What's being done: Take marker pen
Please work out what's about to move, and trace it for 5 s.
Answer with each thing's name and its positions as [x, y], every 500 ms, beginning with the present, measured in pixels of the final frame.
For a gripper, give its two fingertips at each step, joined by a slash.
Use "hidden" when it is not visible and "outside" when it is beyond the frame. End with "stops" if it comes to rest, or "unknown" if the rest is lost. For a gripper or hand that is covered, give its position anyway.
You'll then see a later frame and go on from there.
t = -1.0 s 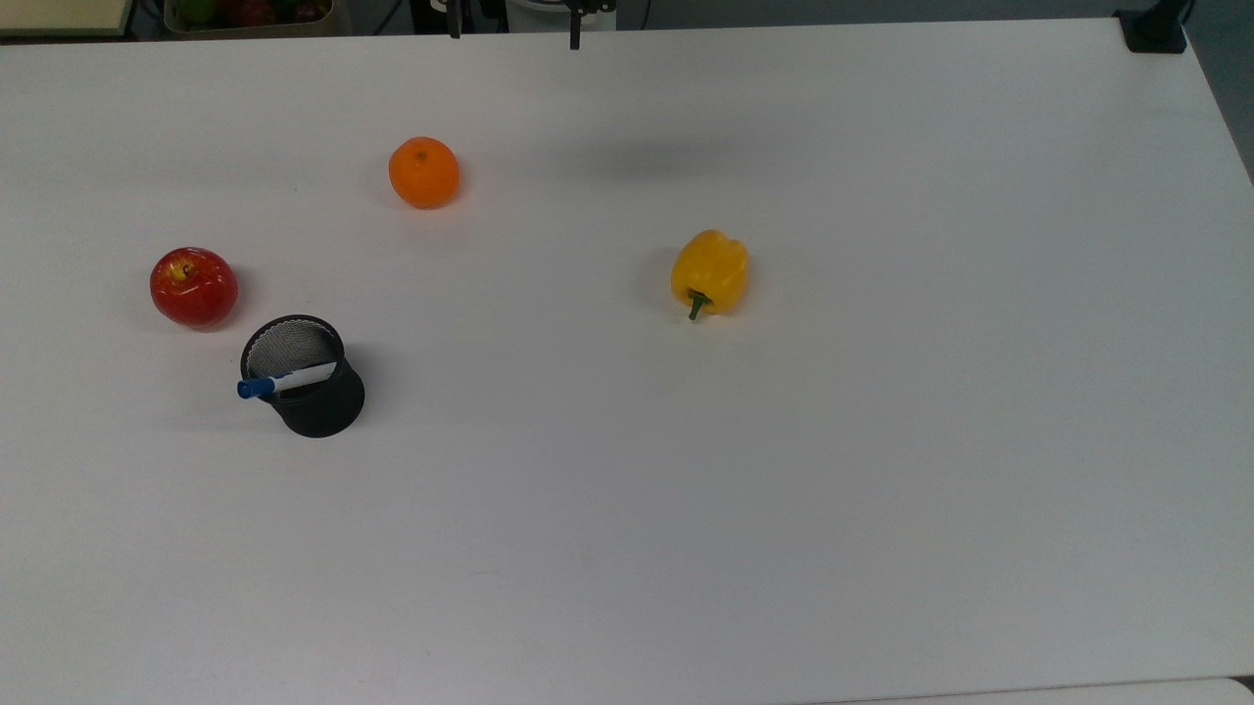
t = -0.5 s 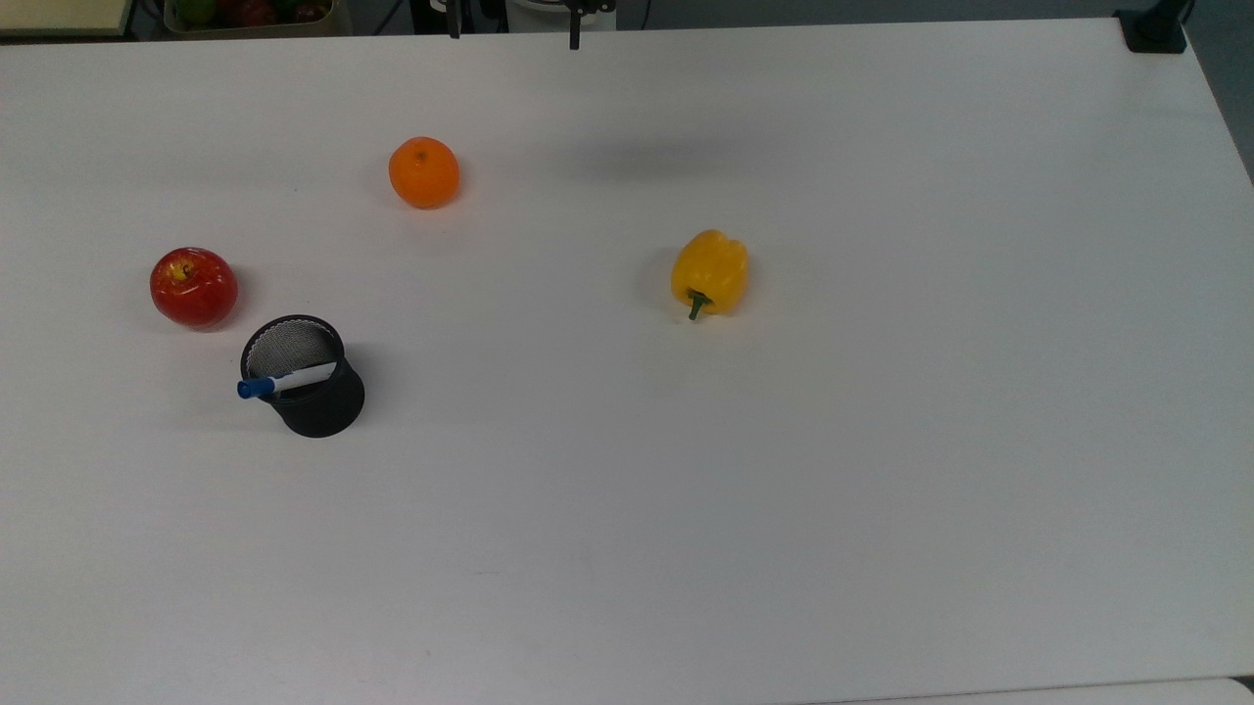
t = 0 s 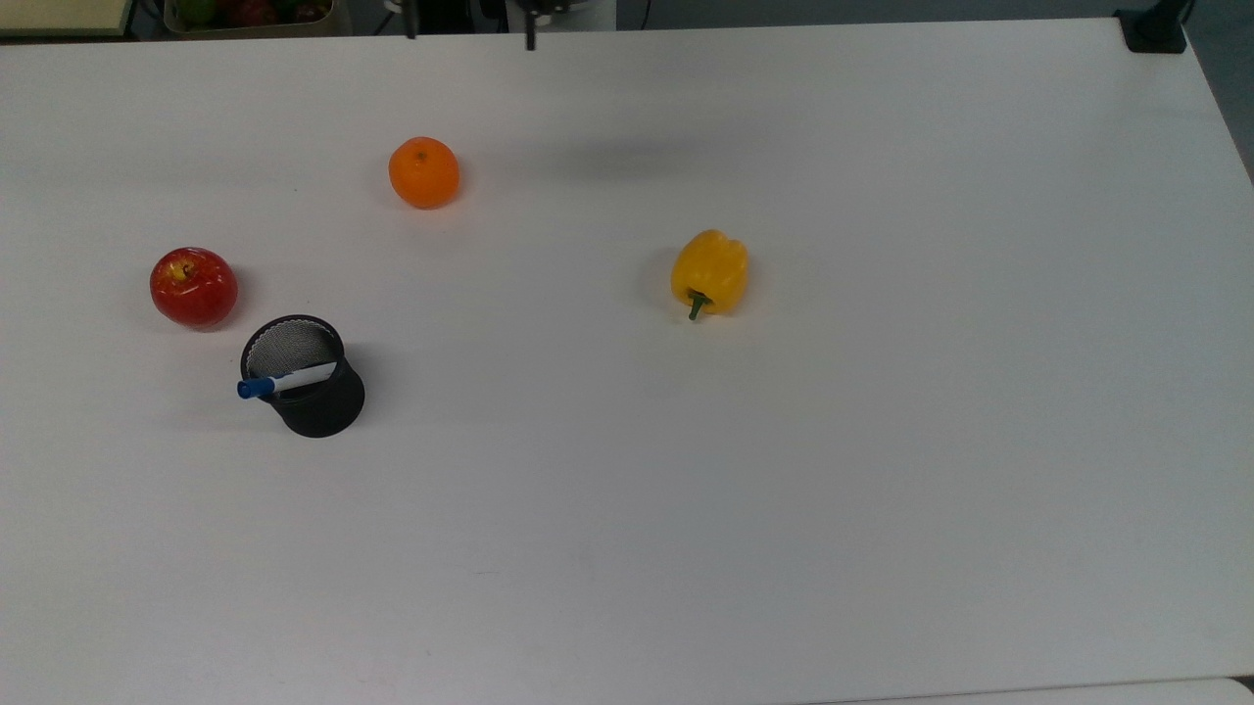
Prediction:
white marker with blue cap: [292, 378] [292, 378] [292, 378] [292, 378] [292, 378] [291, 378] [284, 374] [284, 374] [248, 346] [307, 292] [481, 222]
gripper: [421, 35]/[529, 45] [298, 82]/[406, 101] [221, 215]/[325, 240] [195, 322]/[292, 350] [203, 368]/[280, 391] [224, 387]/[263, 401] [241, 395]/[261, 402] [243, 396]/[260, 402] [188, 345]/[207, 352] [263, 305]/[285, 311] [468, 232]/[488, 235]

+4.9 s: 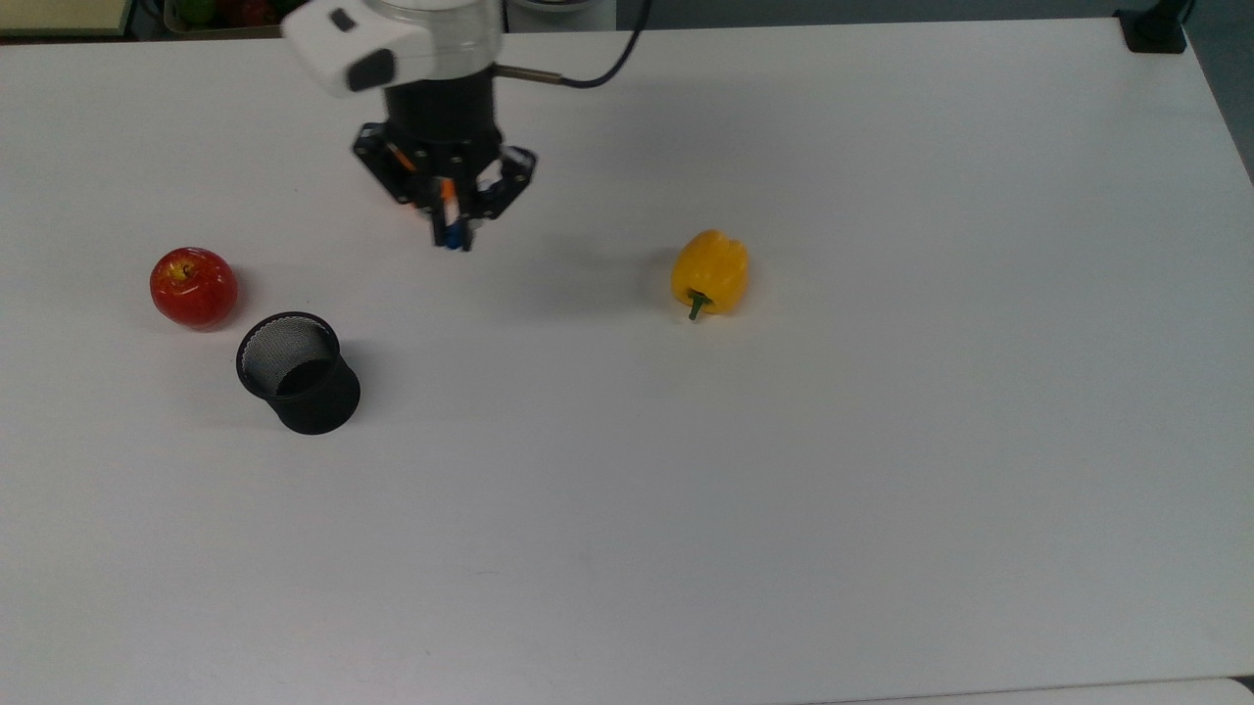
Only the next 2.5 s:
white marker with blue cap: [466, 229] [556, 184] [602, 195] [611, 230] [611, 266] [611, 272]
gripper: [440, 243]/[460, 247] [566, 198]/[585, 199] [595, 226]/[613, 227] [606, 268]/[624, 268] [596, 268]/[634, 269] [570, 256]/[662, 258]

